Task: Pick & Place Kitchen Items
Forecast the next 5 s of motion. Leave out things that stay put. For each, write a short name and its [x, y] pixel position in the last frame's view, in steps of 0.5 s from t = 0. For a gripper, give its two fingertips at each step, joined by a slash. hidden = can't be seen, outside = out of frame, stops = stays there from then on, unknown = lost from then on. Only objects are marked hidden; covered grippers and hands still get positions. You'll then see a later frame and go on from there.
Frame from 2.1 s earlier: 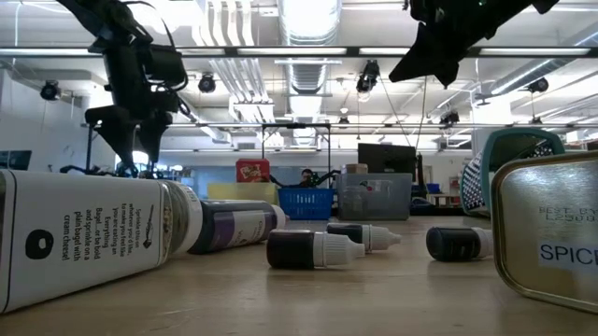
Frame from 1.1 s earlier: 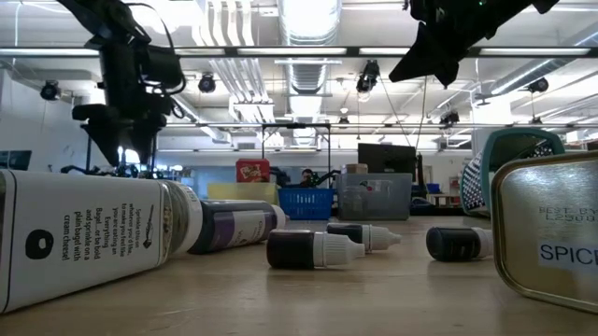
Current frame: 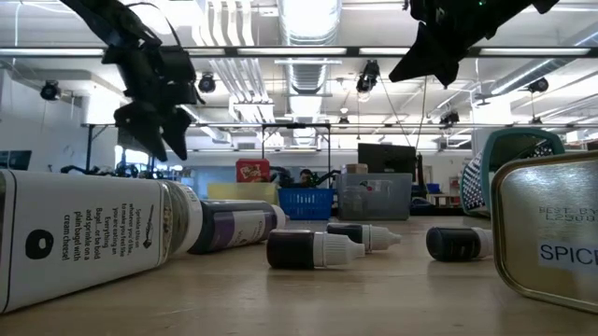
robot's left gripper: [184, 159]/[164, 161] [180, 168]/[158, 171] [173, 183]/[151, 185] [166, 199]/[141, 197] [168, 187]/[143, 186] [164, 194]/[139, 193] [160, 212]/[135, 212] [161, 212]/[135, 212] [159, 210]/[135, 212] [165, 208]/[145, 208] [208, 152]/[193, 155]

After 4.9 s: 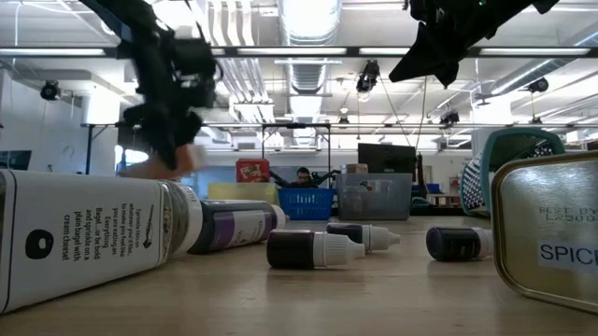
orange cardboard box: [161, 168] [256, 107] [289, 127] [306, 167] [308, 178] stops
robot's left gripper: [196, 162]/[179, 164] [279, 86]/[278, 80] [301, 118]/[301, 106] [312, 153]/[313, 143] [312, 165]/[313, 157] [312, 165]/[314, 157] [312, 157]/[314, 149] [313, 134]/[313, 123] [298, 95]/[296, 76] [252, 74]/[244, 41] [232, 56]/[222, 24]

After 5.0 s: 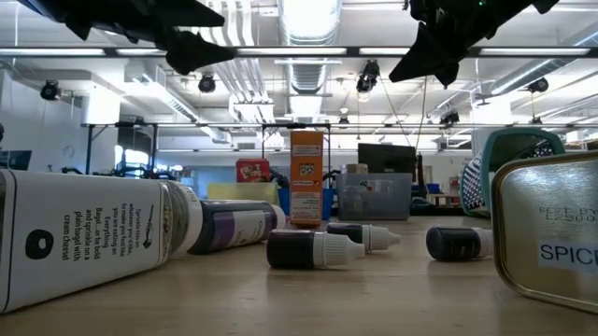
robot's left gripper: [234, 55]/[224, 23] [213, 61]/[204, 32] [202, 62]/[194, 35] [202, 63]/[194, 35] [202, 63]/[195, 35] [201, 65]/[194, 38] [198, 69]/[192, 44] [193, 76]/[186, 51] [195, 74]/[185, 54] [195, 75]/[186, 57] [195, 82]/[188, 64]
robot's right gripper: [390, 80]/[390, 80] [371, 69]/[371, 69] [347, 72]/[349, 76] [336, 93]/[344, 107] [330, 119]/[334, 125] [331, 114]/[329, 121] [341, 69]/[345, 90] [342, 28]/[379, 52] [317, 26]/[356, 66] [292, 68]/[335, 94] [269, 98]/[322, 108]

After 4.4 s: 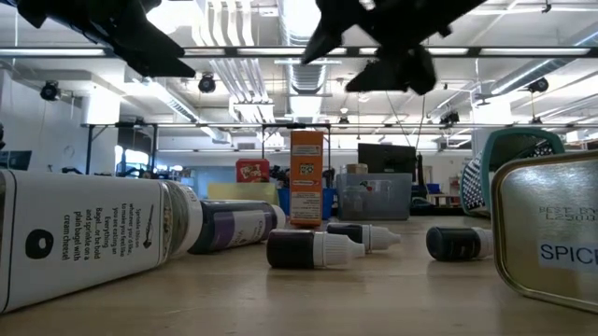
orange cardboard box: [306, 178] [307, 178] [308, 178] [308, 178] [309, 178] [309, 178] [309, 178] [309, 178] [309, 175] [310, 170] [310, 165]
robot's left gripper: [195, 74]/[185, 55] [195, 81]/[188, 64] [194, 86]/[186, 69] [193, 88]/[185, 72] [193, 88]/[184, 72] [192, 89]/[182, 76] stops
robot's right gripper: [304, 62]/[345, 88] [268, 95]/[320, 105] [268, 111]/[322, 127] [270, 129]/[323, 142] [268, 136]/[323, 148] [280, 149]/[336, 157] [283, 153]/[337, 159] [279, 150]/[331, 156] [282, 155]/[332, 160] [292, 157]/[322, 160] [297, 155]/[318, 157]

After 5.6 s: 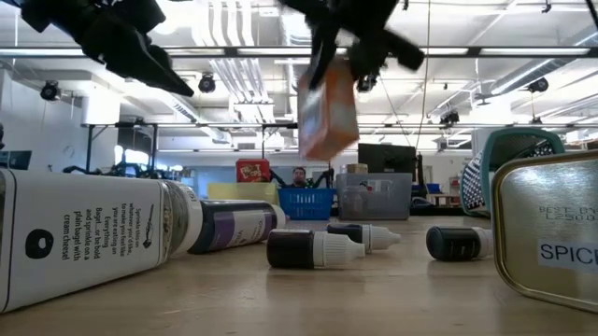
orange cardboard box: [328, 109] [364, 3] hidden hidden hidden hidden hidden hidden hidden hidden hidden
robot's left gripper: [193, 95]/[178, 89] [214, 76]/[196, 93] outside/[261, 44] outside outside outside outside outside outside outside outside
robot's right gripper: [313, 89]/[332, 95] outside/[366, 0] outside outside outside outside outside outside outside outside outside

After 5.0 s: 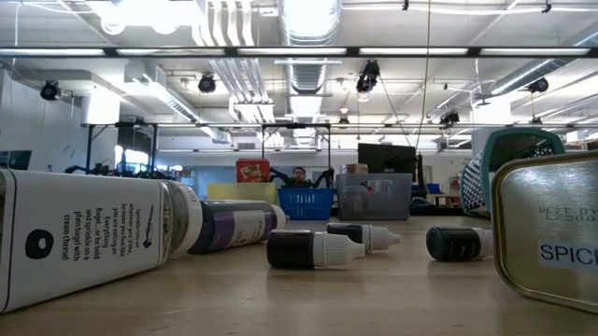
robot's left gripper: outside outside outside outside outside outside outside outside [274, 14]/[274, 10] [261, 52]/[259, 50] [257, 98]/[254, 96]
robot's right gripper: outside outside outside outside outside outside outside outside [477, 59]/[477, 59] [473, 85]/[473, 85] [465, 77]/[465, 77]

